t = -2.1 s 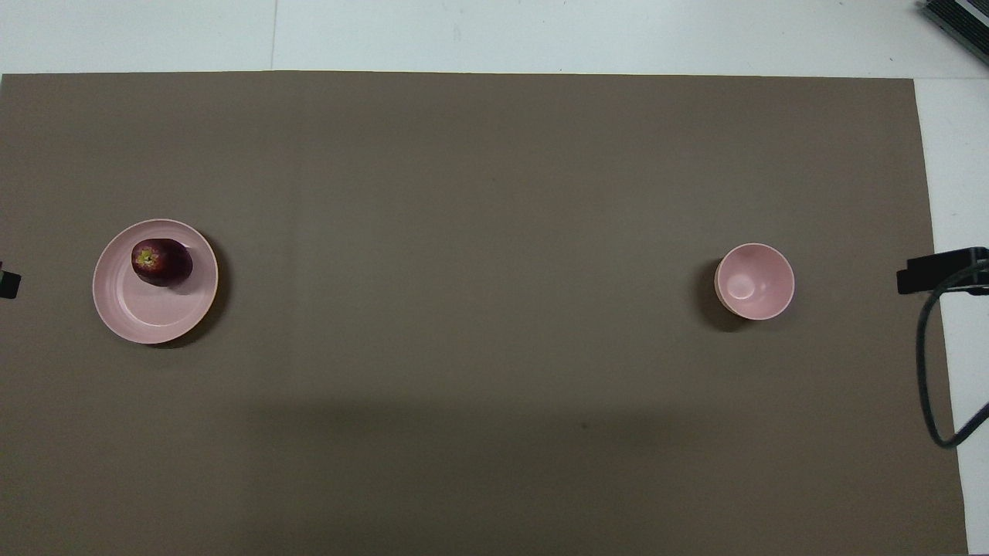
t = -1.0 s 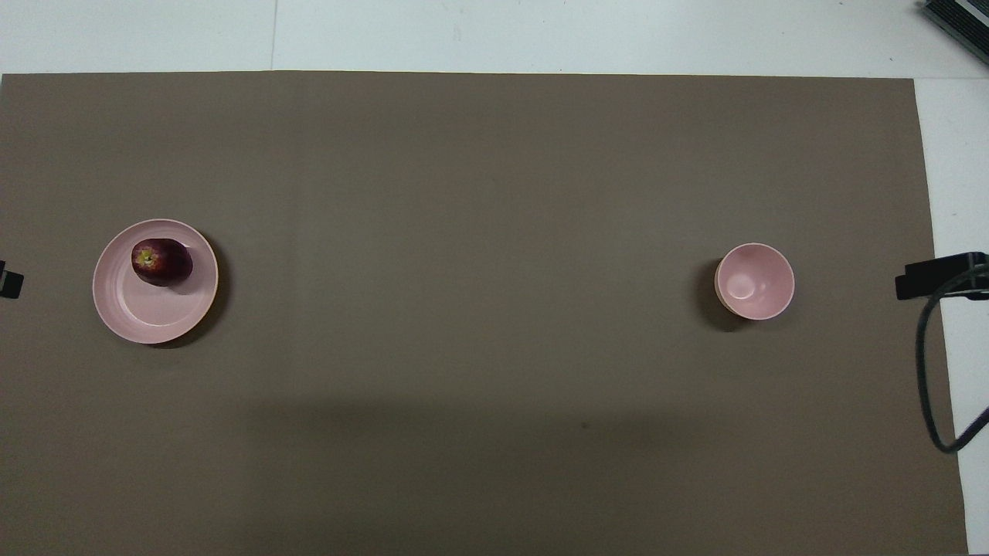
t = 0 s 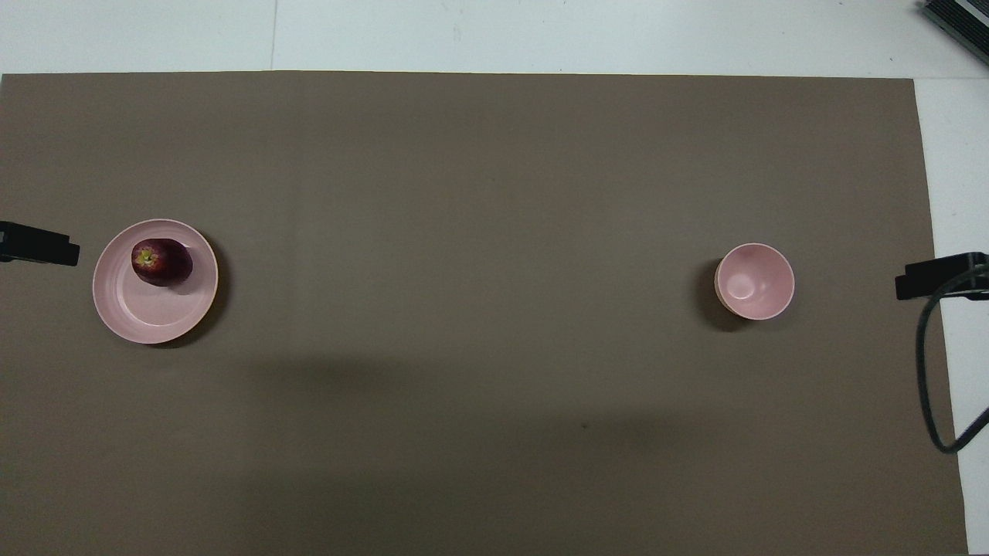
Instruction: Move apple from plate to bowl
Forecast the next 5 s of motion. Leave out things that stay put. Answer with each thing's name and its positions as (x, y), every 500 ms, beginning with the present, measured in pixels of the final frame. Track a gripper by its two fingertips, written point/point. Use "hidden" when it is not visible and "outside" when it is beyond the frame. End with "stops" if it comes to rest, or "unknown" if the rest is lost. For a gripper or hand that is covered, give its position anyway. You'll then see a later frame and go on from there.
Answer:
dark red apple: (161, 263) (161, 263) (161, 263) (161, 263) (161, 263) (161, 262) (162, 261) (165, 268) (258, 293) (359, 309) (425, 295)
robot's left gripper: (67, 254)/outside (123, 263)/(49, 250) (147, 269)/(79, 255) (171, 263)/(109, 251) (176, 249)/(117, 240) (178, 261)/(130, 254) (176, 262)/(134, 253) (173, 264)/(128, 253) (271, 296)/(228, 281) (376, 313)/(336, 306) (439, 287)/(401, 289)
robot's right gripper: outside/(897, 289) outside/(897, 289) outside/(897, 289) outside/(897, 289) outside/(897, 289) outside/(897, 289) outside/(897, 289) outside/(897, 289) outside/(896, 290) (944, 305)/(858, 296) (871, 329)/(800, 295)

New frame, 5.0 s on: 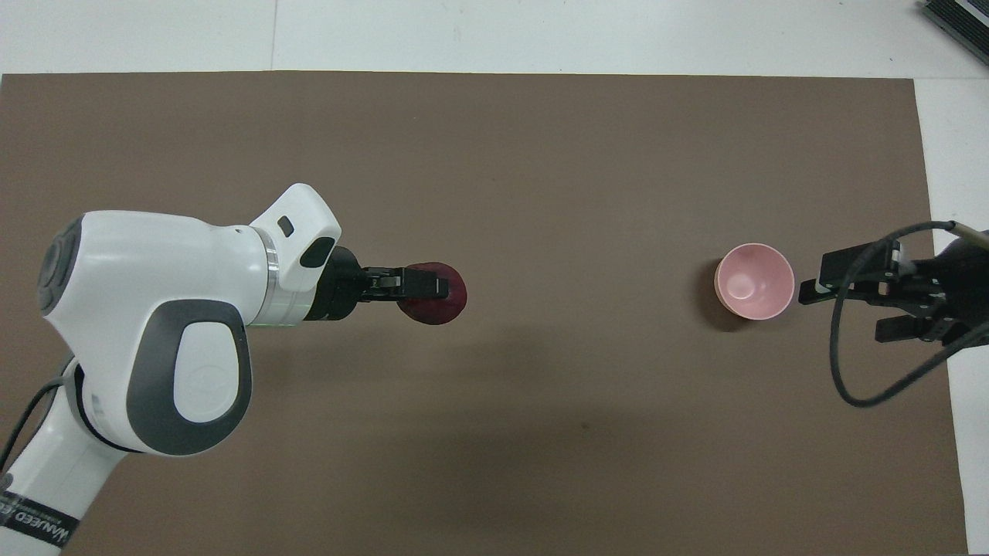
dark red apple: (431, 293) (484, 279) (511, 270) (531, 272) (537, 272) (538, 272) (538, 272) (538, 273) (542, 269) (583, 265) (653, 276)
robot's left gripper: (444, 285)/(406, 287) (490, 267)/(452, 275) (519, 260)/(482, 272) (540, 263)/(502, 276) (544, 261)/(507, 275) (545, 260)/(507, 275) (544, 260)/(508, 275) (544, 261)/(508, 276) (546, 260)/(505, 276) (540, 268)/(486, 284) (443, 331)/(384, 331)
robot's right gripper: (866, 331)/(796, 295) (787, 329)/(736, 271) (694, 299)/(663, 225) (627, 285)/(602, 211) (589, 298)/(563, 224) (575, 306)/(547, 233) (555, 309)/(527, 238) (548, 301)/(526, 244) (550, 300)/(528, 242) (589, 287)/(565, 230) (669, 288)/(629, 252)

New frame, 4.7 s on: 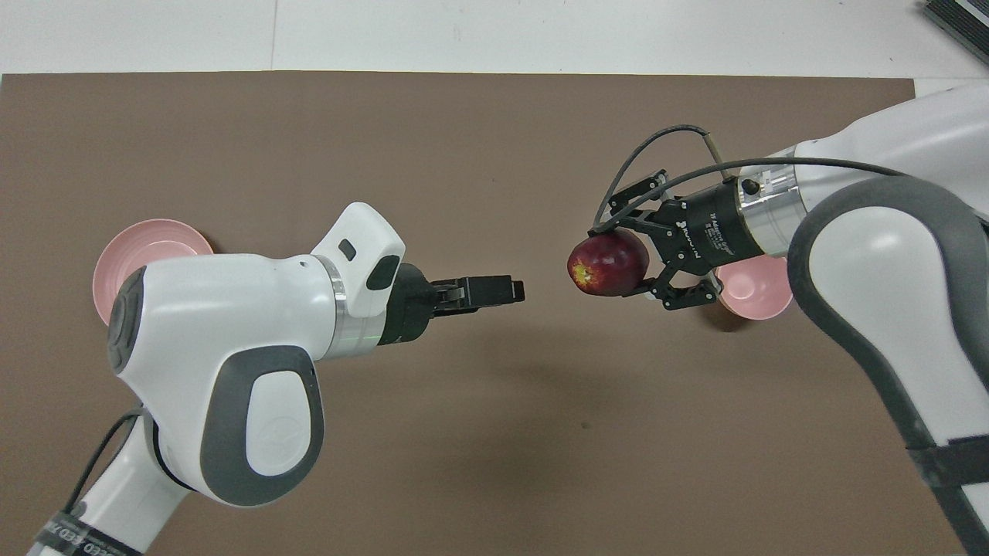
dark red apple: (607, 264) (681, 282) (746, 275) (759, 277) (756, 282) stops
robot's left gripper: (515, 291)/(460, 301) (388, 333)/(326, 329) (254, 275)/(182, 268) (145, 265)/(55, 255) (108, 283)/(13, 273) (64, 286)/outside (70, 291)/outside (66, 281)/outside (51, 289)/outside (40, 296)/outside (41, 296)/outside
robot's right gripper: (623, 289)/(595, 237) (702, 284)/(656, 261) (777, 261)/(731, 262) (781, 267)/(737, 270) (776, 276)/(733, 279) (774, 274)/(731, 277) (771, 276)/(728, 279) (770, 278)/(727, 280) (777, 275)/(725, 278) (818, 246)/(759, 251) (898, 256)/(823, 263)

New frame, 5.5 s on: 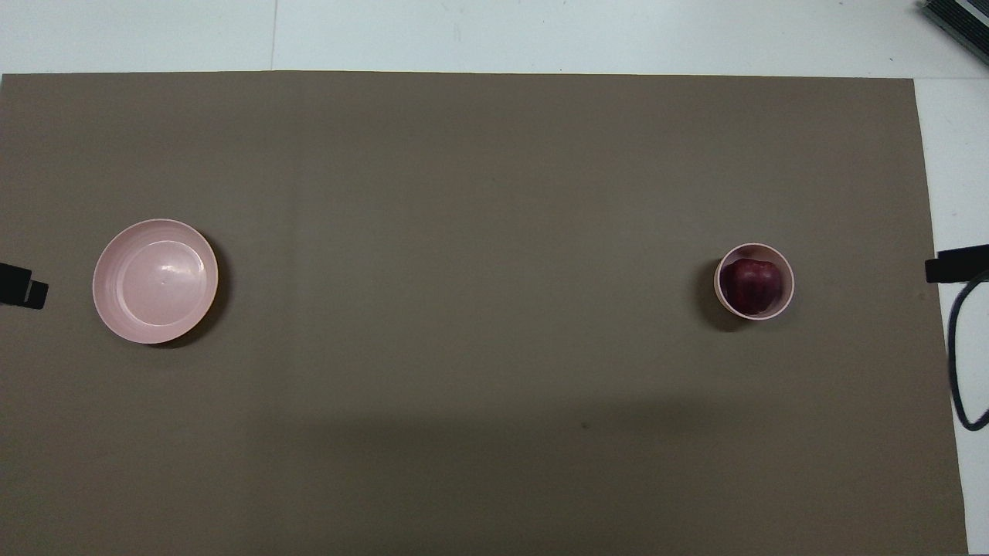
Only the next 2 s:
robot's right gripper: outside/(925, 273) outside/(920, 290) outside/(916, 314) outside/(910, 314) outside/(905, 309)

